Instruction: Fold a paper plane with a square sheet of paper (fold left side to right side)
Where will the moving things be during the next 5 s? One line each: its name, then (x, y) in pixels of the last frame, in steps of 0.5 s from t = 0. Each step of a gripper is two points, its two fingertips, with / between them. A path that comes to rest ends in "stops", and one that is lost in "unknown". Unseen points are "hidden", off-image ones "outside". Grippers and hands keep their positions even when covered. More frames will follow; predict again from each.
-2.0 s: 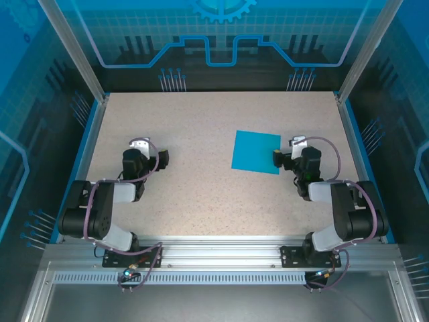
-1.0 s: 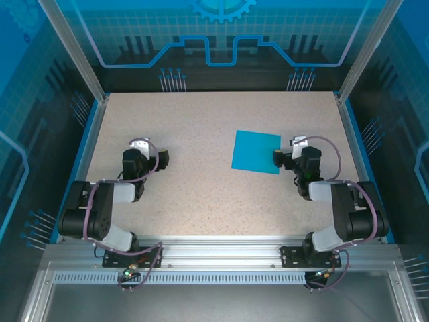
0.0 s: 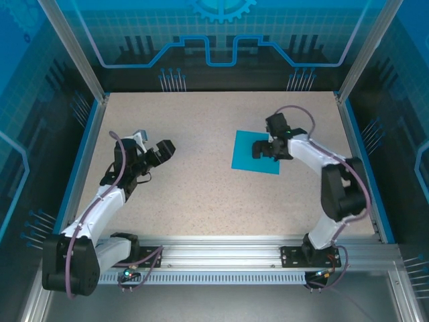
blue square paper sheet: (256, 152) (253, 153) (241, 162) (232, 170) (231, 171) (231, 171) (230, 171) (230, 169) (229, 168) (236, 151) (230, 147)
robot's left gripper: (156, 154)/(172, 145) (159, 157)/(175, 147) (158, 157)/(174, 147) (171, 159)/(185, 150) (203, 174)/(214, 168) (211, 182)/(222, 178) (211, 183)/(221, 179) (211, 182)/(221, 178) (208, 173)/(219, 169) (193, 144)/(203, 142) (202, 135)/(208, 140)
robot's right gripper: (258, 154)/(281, 154) (245, 154)/(267, 154) (227, 169)/(249, 167) (218, 172)/(240, 171) (238, 155)/(260, 154) (235, 158)/(255, 156) (232, 160)/(253, 157) (229, 168)/(245, 165) (232, 168)/(237, 167) (237, 149)/(240, 148) (234, 150)/(235, 147)

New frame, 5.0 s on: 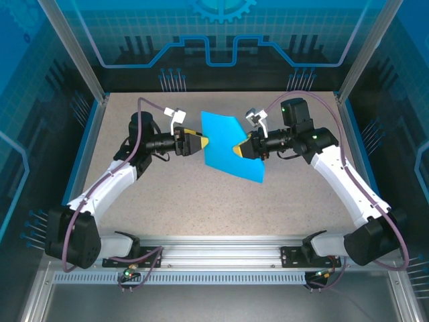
blue square paper sheet: (230, 147) (231, 146) (232, 149) (227, 168) (225, 173) (226, 174) (231, 174) (231, 174) (232, 174) stops
robot's left gripper: (202, 135)/(208, 140) (211, 141)/(211, 142) (210, 147)/(210, 147) (210, 166)/(210, 166) (208, 167)/(208, 167) (208, 169)/(213, 167) (222, 171)/(228, 168) (228, 168)/(228, 168) (228, 170)/(228, 170) (223, 171)/(227, 170) (220, 171)/(228, 169)
robot's right gripper: (234, 150)/(235, 147) (236, 149)/(237, 146) (244, 148)/(255, 142) (250, 155)/(260, 154) (242, 171)/(242, 171) (242, 174)/(242, 174) (241, 175)/(242, 175) (238, 163)/(246, 165) (232, 167)/(237, 169) (237, 166)/(237, 166) (246, 172)/(246, 172)

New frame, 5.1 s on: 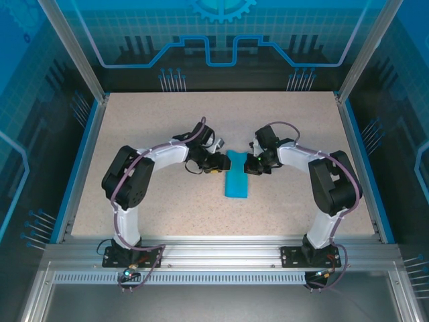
robot's right gripper: (246, 172)/(246, 172) (245, 172)/(247, 173) (252, 166)/(263, 168) (258, 163)/(275, 168) (259, 163)/(276, 169) (260, 163)/(276, 169) (260, 163)/(277, 168) (260, 163)/(277, 168) (259, 163)/(276, 169) (254, 170)/(259, 172) (244, 171)/(244, 171)

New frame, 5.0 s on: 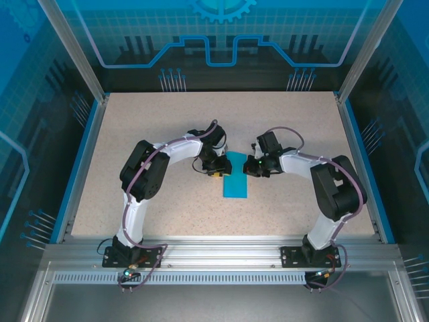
robot's left gripper: (221, 176)/(228, 176) (221, 176)/(229, 175) (219, 167)/(229, 167) (231, 176)/(236, 175) (228, 180)/(234, 179) (218, 181)/(223, 180) (230, 175)/(235, 175) (231, 180)/(235, 179) (231, 180)/(235, 179) (230, 180)/(235, 179) (227, 185)/(232, 185)
robot's right gripper: (244, 171)/(244, 171) (244, 175)/(244, 175) (244, 175)/(244, 175) (244, 176)/(244, 176) (245, 176)/(245, 176) (245, 176)/(245, 176) (244, 176)/(244, 176) (244, 176)/(244, 176) (240, 169)/(240, 169) (237, 165)/(237, 165) (237, 166)/(237, 166)

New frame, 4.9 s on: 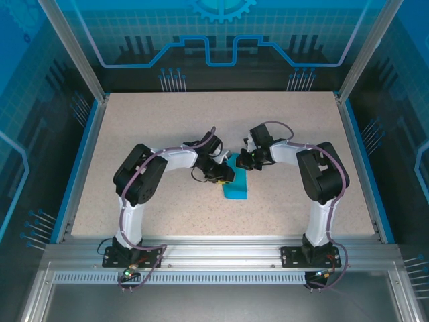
robot's left gripper: (228, 183)/(233, 183) (225, 197)/(230, 197) (223, 203)/(228, 203) (230, 177)/(235, 176) (229, 180)/(234, 180) (229, 180)/(234, 179) (229, 180)/(234, 179) (229, 179)/(234, 179) (229, 172)/(234, 172) stops
robot's right gripper: (237, 166)/(237, 166) (238, 166)/(238, 166) (238, 166)/(238, 166) (238, 166)/(238, 166) (238, 166)/(238, 166) (244, 162)/(246, 162) (244, 190)/(244, 190) stops

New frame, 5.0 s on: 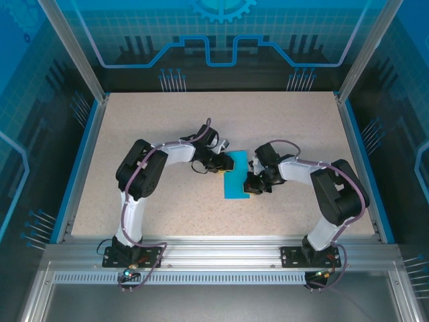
robot's left gripper: (228, 170)/(232, 169) (227, 154)/(231, 153) (226, 150)/(232, 149) (213, 139)/(218, 137) (227, 162)/(233, 160) (227, 166)/(232, 164) (227, 166)/(232, 165) (227, 166)/(232, 165) (227, 167)/(232, 165) (226, 167)/(232, 165) (223, 164)/(230, 163)
robot's right gripper: (246, 192)/(246, 192) (246, 192)/(246, 192) (246, 193)/(246, 193) (243, 189)/(244, 190) (249, 172)/(257, 175) (247, 180)/(254, 183) (246, 185)/(252, 188) (248, 159)/(253, 161) (243, 154)/(249, 156) (242, 156)/(246, 158) (244, 156)/(244, 156)

